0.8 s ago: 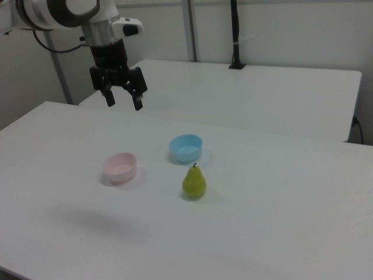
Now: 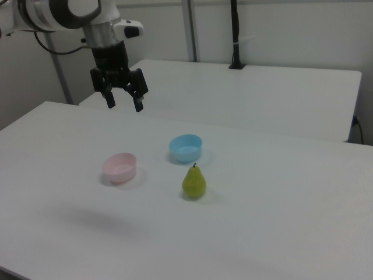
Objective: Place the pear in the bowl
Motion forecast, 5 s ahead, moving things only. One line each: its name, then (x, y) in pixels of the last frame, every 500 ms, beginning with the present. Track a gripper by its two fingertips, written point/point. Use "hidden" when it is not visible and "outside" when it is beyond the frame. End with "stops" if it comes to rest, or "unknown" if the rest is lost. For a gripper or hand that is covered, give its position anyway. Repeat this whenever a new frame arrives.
green pear: (194, 183) (194, 183) (194, 183) (194, 183) (193, 179) (191, 174) (185, 166) (155, 143) (135, 147) (118, 152) (119, 158)
gripper: (140, 110)/(115, 107) (155, 121)/(129, 117) (184, 141)/(158, 136) (198, 163)/(173, 158) (204, 182)/(181, 177) (202, 186)/(185, 182) (197, 172)/(180, 169) (165, 148)/(148, 146) (126, 148)/(111, 147) (125, 155)/(111, 153) (124, 163)/(110, 161)

